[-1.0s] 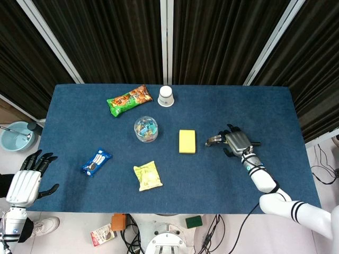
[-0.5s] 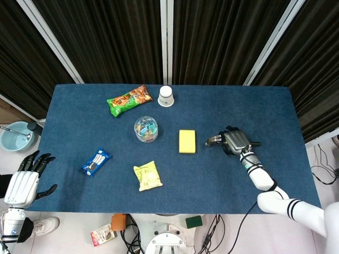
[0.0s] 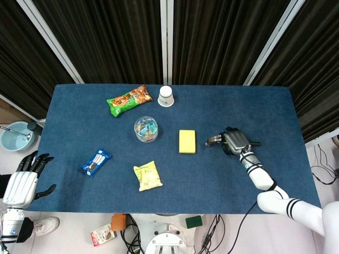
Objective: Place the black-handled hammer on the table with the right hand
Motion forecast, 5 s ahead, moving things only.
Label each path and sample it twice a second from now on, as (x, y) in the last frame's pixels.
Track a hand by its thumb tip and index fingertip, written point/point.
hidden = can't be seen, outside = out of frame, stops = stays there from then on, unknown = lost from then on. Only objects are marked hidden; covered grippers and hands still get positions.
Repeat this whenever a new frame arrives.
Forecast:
black-handled hammer: (233, 141) (233, 137) (234, 137) (233, 136) (220, 136) (211, 138) (215, 137) (223, 129) (229, 125) (227, 123) (227, 123)
right robot hand: (223, 144)/(221, 134) (223, 143)/(221, 134) (224, 140)/(222, 133) (220, 138)/(218, 130) (206, 137)/(205, 130) (198, 140)/(196, 132) (201, 137)/(200, 130) (208, 130)/(208, 122) (217, 129)/(216, 118) (226, 134)/(226, 109) (264, 152)/(267, 125)

